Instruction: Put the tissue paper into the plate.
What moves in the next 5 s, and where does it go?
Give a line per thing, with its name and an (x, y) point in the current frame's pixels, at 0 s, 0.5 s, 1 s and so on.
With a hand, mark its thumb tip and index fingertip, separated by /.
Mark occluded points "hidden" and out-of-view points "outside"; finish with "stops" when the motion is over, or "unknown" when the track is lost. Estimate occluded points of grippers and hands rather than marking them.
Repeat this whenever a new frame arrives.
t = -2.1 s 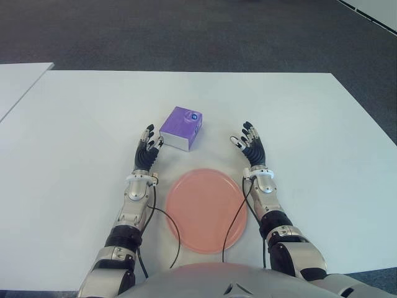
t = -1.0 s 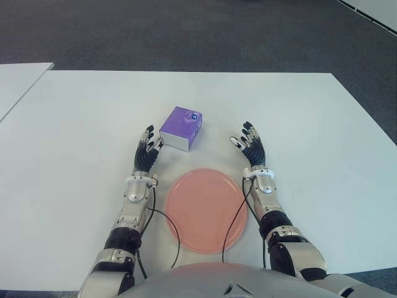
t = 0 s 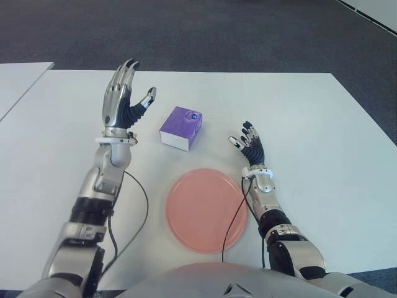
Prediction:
left robot hand: (154, 89)/(137, 63) (166, 79)/(153, 47) (177, 90)/(169, 57) (189, 127)/(193, 100) (183, 135)/(191, 111) (185, 143)/(191, 119) (185, 143)/(190, 120) (186, 144)/(190, 121) (186, 144)/(189, 121) (184, 143)/(185, 120) (180, 145)/(183, 121)

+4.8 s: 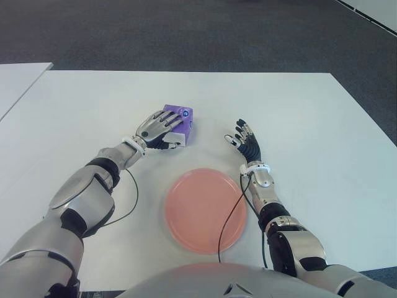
left robot hand: (180, 144)/(182, 120) (179, 147)/(183, 122) (180, 148)/(183, 123) (181, 148)/(185, 123) (183, 148)/(186, 123) (189, 147)/(188, 120) (194, 144)/(189, 119) (195, 142)/(190, 119) (194, 141)/(189, 118) (193, 141)/(188, 117) (189, 136)/(182, 113)

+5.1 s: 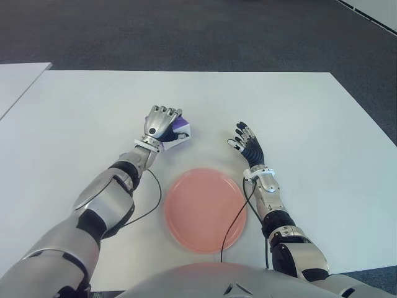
purple tissue pack: (169, 129) (167, 107) (174, 83) (188, 84) (199, 90) (198, 119) (197, 148) (197, 171) (198, 175) stops
left robot hand: (188, 135)/(181, 112) (187, 111)/(176, 86) (195, 91)/(181, 61) (207, 101)/(197, 69) (216, 115)/(210, 82) (210, 146)/(211, 112) (203, 176)/(213, 143) (198, 201)/(214, 169) (198, 206)/(216, 176) stops

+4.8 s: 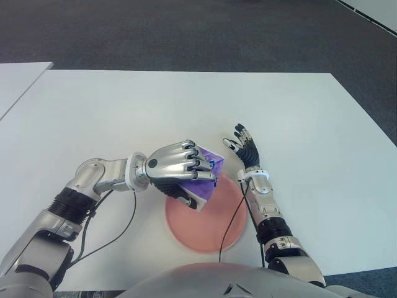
purple tissue pack: (196, 177) (196, 177) (195, 178) (199, 187) (202, 196) (203, 198) (202, 194) (202, 196) (202, 204) stops
left robot hand: (196, 207)/(216, 179) (195, 207)/(216, 179) (195, 208)/(216, 180) (200, 217)/(220, 188) (204, 226)/(224, 196) (206, 226)/(230, 195) (208, 220)/(238, 188) (211, 220)/(244, 179) (212, 219)/(244, 176) (211, 218)/(243, 176) (205, 181)/(227, 129)

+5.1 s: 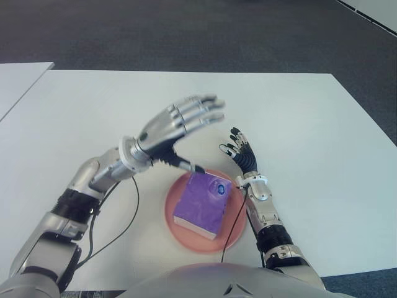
left robot hand: (203, 171)/(223, 117) (170, 80)/(147, 18) (153, 72)/(128, 40) (151, 77)/(127, 61) (162, 101)/(142, 86) (168, 126)/(153, 111) (167, 135)/(154, 121) (163, 134)/(149, 121) (159, 132)/(143, 119) stops

